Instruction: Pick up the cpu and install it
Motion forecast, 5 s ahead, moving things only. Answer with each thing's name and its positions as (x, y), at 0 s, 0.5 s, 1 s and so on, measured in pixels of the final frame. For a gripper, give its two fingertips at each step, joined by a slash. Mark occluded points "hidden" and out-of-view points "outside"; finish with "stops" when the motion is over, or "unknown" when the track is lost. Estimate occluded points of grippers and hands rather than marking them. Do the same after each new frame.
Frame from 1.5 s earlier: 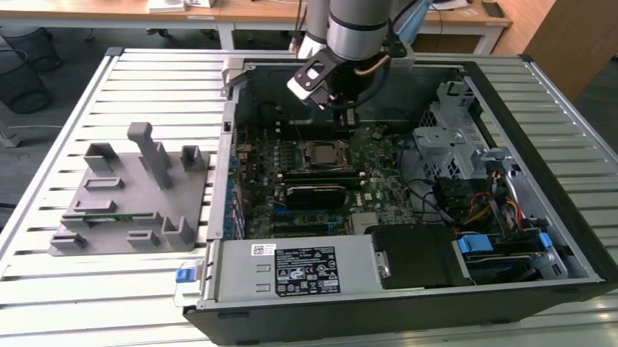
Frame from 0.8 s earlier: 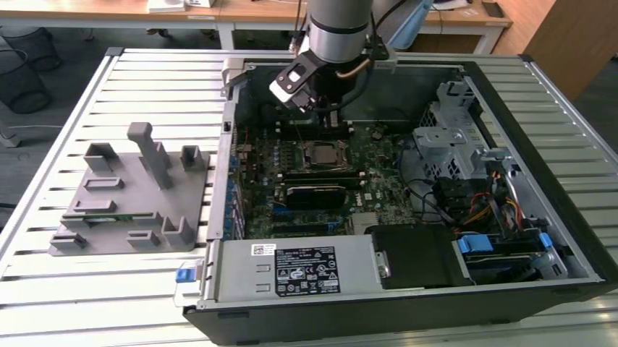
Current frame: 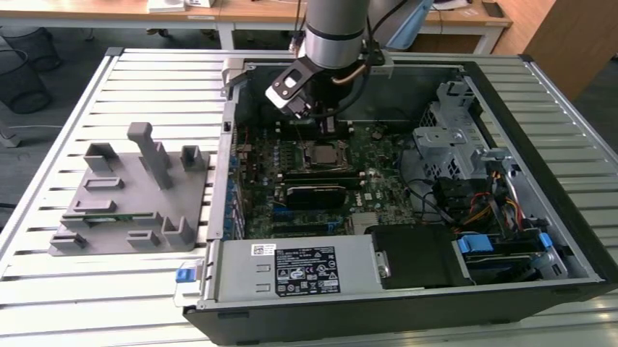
gripper: (320, 146)/(320, 146) (314, 149)/(314, 148) (313, 152)/(313, 151) (313, 154)/(313, 154) (313, 156)/(312, 156) (312, 157)/(312, 157) (312, 158)/(312, 158) (317, 158)/(317, 158) (319, 157)/(319, 157) (320, 152)/(319, 151) (322, 152)/(322, 151)

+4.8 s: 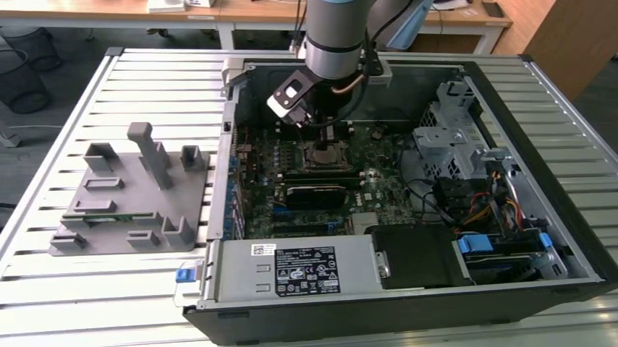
gripper: (320, 152)/(320, 151) (324, 152)/(324, 152) (325, 152)/(325, 151) (326, 152)/(326, 151) (326, 151)/(326, 151) (326, 150)/(326, 150) (326, 147)/(326, 147) (327, 143)/(327, 142) (328, 136)/(328, 135) stops

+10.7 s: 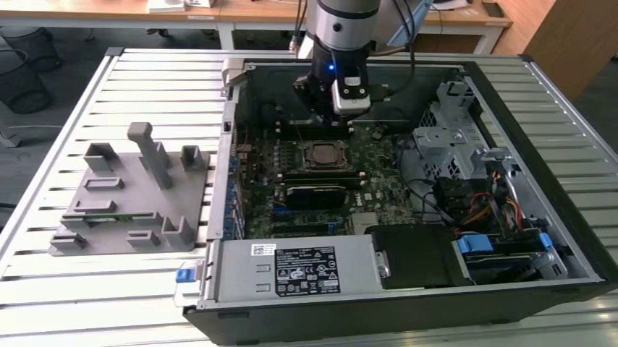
gripper: (326, 135)/(326, 135) (326, 136)/(325, 136) (325, 136)/(325, 136) (325, 137)/(325, 137) (325, 137)/(325, 137) (321, 137)/(320, 137) (316, 137)/(315, 137) (311, 137)/(311, 137) (309, 137)/(309, 137) (305, 137)/(304, 137) (304, 137)/(303, 137)

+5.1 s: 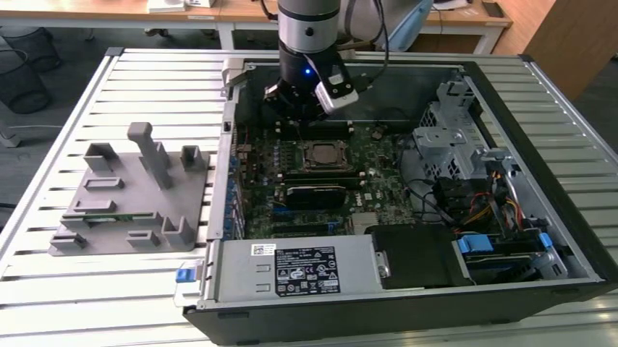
gripper: (303, 137)/(302, 137) (301, 137)/(301, 137) (298, 137)/(298, 137) (294, 136)/(294, 136) (291, 135)/(291, 135) (289, 133)/(288, 133) (287, 129)/(287, 129) (286, 127)/(285, 127) (285, 126)/(285, 126) (287, 125)/(287, 125) (293, 125)/(293, 125)

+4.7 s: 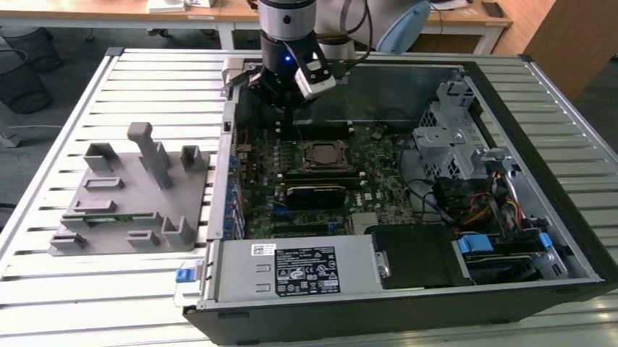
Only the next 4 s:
thin metal socket lever: (299, 134) (301, 133) (303, 133) (304, 132) (308, 133) (313, 134) (318, 135) stops
gripper: (289, 125)/(289, 125) (295, 125)/(294, 125) (297, 125)/(297, 125) (300, 125)/(299, 125) (302, 125)/(302, 125) (311, 124)/(311, 124) stops

